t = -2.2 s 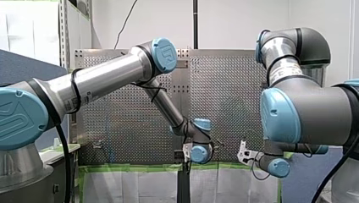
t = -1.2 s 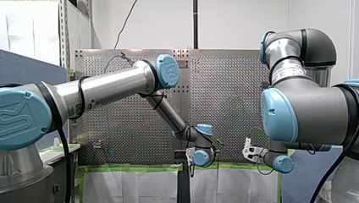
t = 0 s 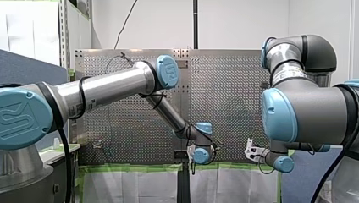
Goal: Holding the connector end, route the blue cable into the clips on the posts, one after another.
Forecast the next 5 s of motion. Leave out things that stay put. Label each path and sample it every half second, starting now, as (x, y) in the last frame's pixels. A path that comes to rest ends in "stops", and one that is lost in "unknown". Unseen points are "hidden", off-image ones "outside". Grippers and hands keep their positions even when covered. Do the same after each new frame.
robot's left gripper: (215, 147) (215, 145) (214, 151) (211, 146) (214, 147) (216, 147) (215, 146) (212, 144) (210, 143) stops
robot's right gripper: (252, 150) (252, 149) (251, 148) (252, 146) (252, 145) (251, 146) (252, 146) (251, 142) (251, 139) stops

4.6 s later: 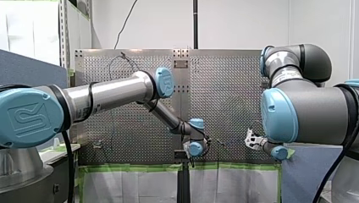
robot's left gripper: (208, 139) (210, 142) (213, 146) (216, 149) (217, 148) (218, 147) (221, 147) (221, 142) (216, 128) (206, 124) (200, 117)
robot's right gripper: (251, 137) (252, 138) (252, 140) (252, 142) stops

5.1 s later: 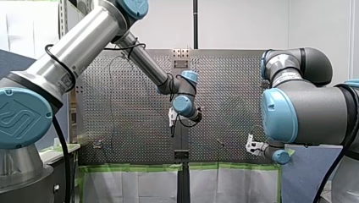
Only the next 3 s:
robot's left gripper: (199, 116) (193, 111) (185, 106) (178, 103) stops

